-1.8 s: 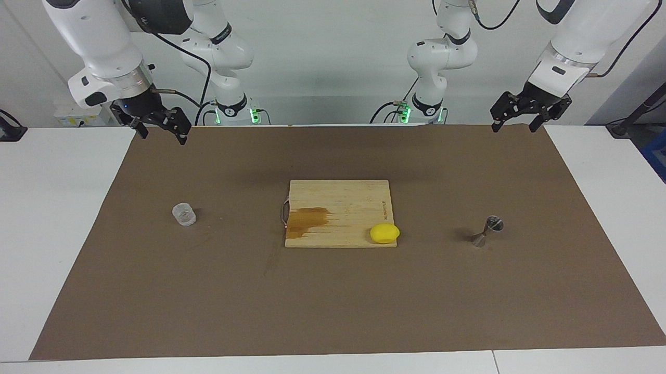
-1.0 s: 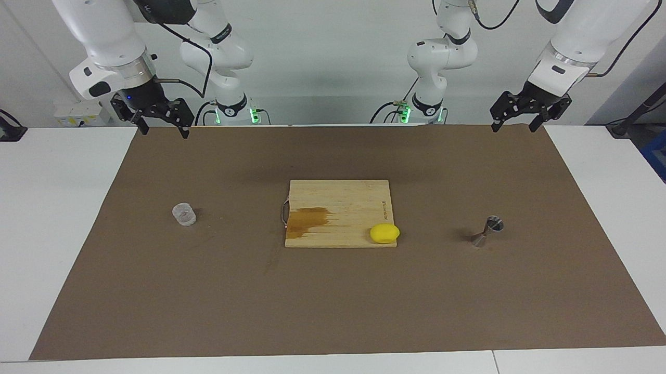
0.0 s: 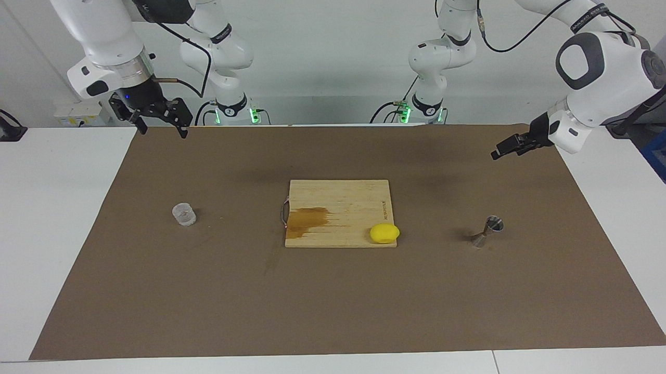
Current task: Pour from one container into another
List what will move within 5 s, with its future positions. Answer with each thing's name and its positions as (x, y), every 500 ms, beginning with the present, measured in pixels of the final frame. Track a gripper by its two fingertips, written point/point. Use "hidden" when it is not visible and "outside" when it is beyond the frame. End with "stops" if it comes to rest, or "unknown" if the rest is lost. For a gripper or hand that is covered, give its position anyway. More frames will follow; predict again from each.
robot's left gripper: (495, 156)/(518, 152) (501, 178)/(500, 160) (523, 205)/(500, 183) (525, 223)/(497, 203) (515, 232)/(487, 213) (510, 235)/(483, 217) (508, 235)/(483, 219) (507, 235)/(484, 219) (506, 235)/(484, 220) (499, 234)/(484, 224) (472, 230)/(458, 218)

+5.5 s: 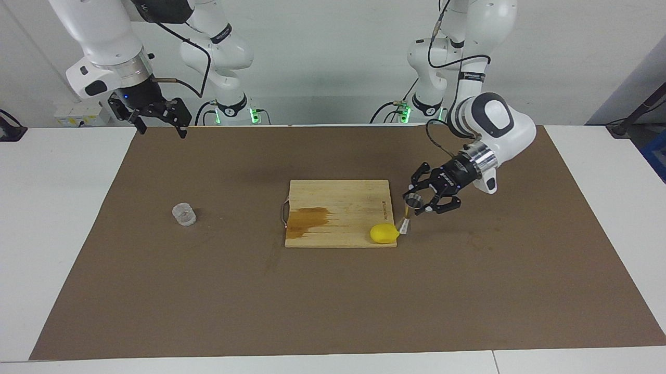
metal jigger: (408, 215) (345, 204) (315, 204) (308, 208) stops
small clear cup: (184, 214) (184, 214) (184, 214) (184, 214) (184, 214) (184, 214) (184, 214) (184, 214) (185, 211) (184, 207) (203, 206)
robot's left gripper: (418, 214)/(406, 200) (344, 199)/(336, 185) (313, 204)/(307, 191) (304, 208)/(299, 195) (306, 210)/(300, 197) (313, 215)/(301, 190) (313, 215)/(302, 190) (335, 222)/(321, 197) (399, 220)/(380, 197) (449, 216)/(436, 201) (460, 203)/(475, 190)
robot's right gripper: (146, 131)/(183, 135) (140, 132)/(176, 136) (147, 134)/(173, 149) (162, 158)/(167, 183) (164, 183)/(161, 210) (167, 195)/(165, 220) (178, 204)/(177, 229) (188, 204)/(187, 226) (192, 208)/(192, 222) (191, 207)/(190, 220) (209, 203)/(208, 217)

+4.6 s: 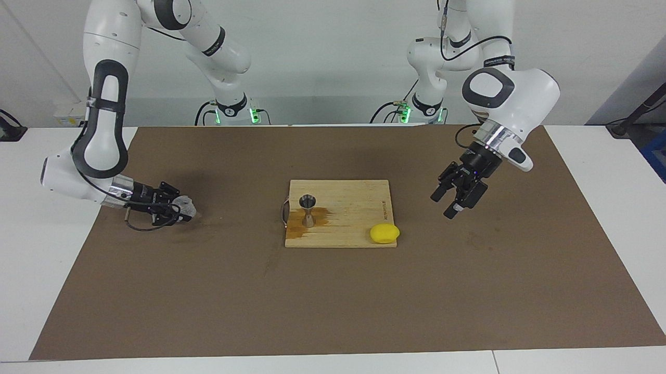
small clear cup: (184, 207) (208, 206) (241, 209) (267, 207) (288, 203) stops
robot's left gripper: (457, 215)/(447, 201) (458, 195)/(480, 183) (473, 146)/(508, 145) (492, 127)/(526, 126) stops
robot's right gripper: (193, 206)/(192, 218) (213, 205)/(212, 219) (249, 211)/(246, 226) (271, 208)/(269, 223) (290, 204)/(289, 218) (289, 206)/(290, 218) (291, 205)/(294, 217) (289, 202)/(294, 213) stops

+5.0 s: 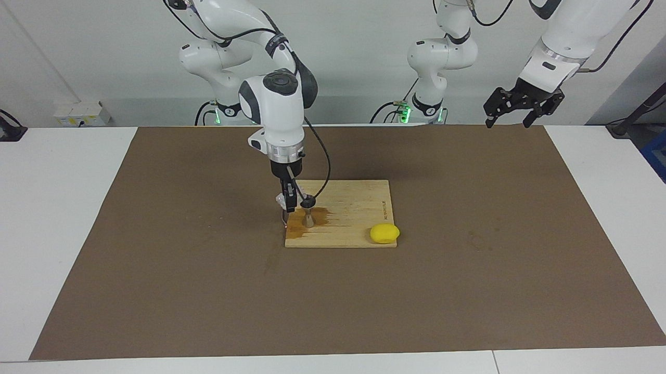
small clear cup: (289, 199) (293, 199) (257, 209) (221, 210) (192, 210) (174, 213) (165, 217) stops
robot's right gripper: (289, 199)/(290, 212) (292, 199)/(291, 212) (268, 209)/(263, 223) (223, 213)/(218, 227) (194, 208)/(190, 221) (179, 214)/(174, 226) (174, 217)/(168, 230) (170, 206)/(162, 230) (172, 195)/(175, 217) (188, 190)/(209, 203) (171, 160)/(203, 165)

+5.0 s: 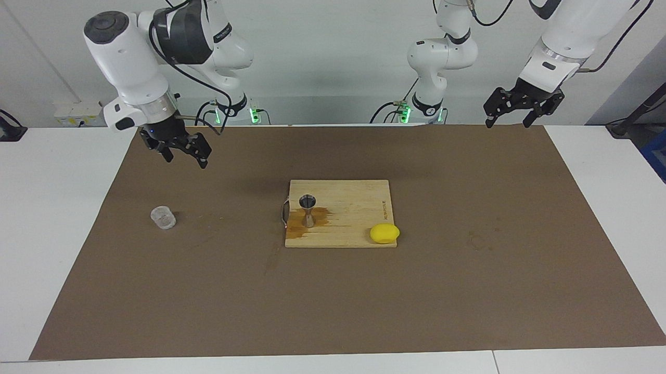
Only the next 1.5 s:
robot's right gripper: (167, 158)/(200, 164) (151, 139)/(187, 146) (154, 140)/(190, 145) (155, 141)/(192, 144)

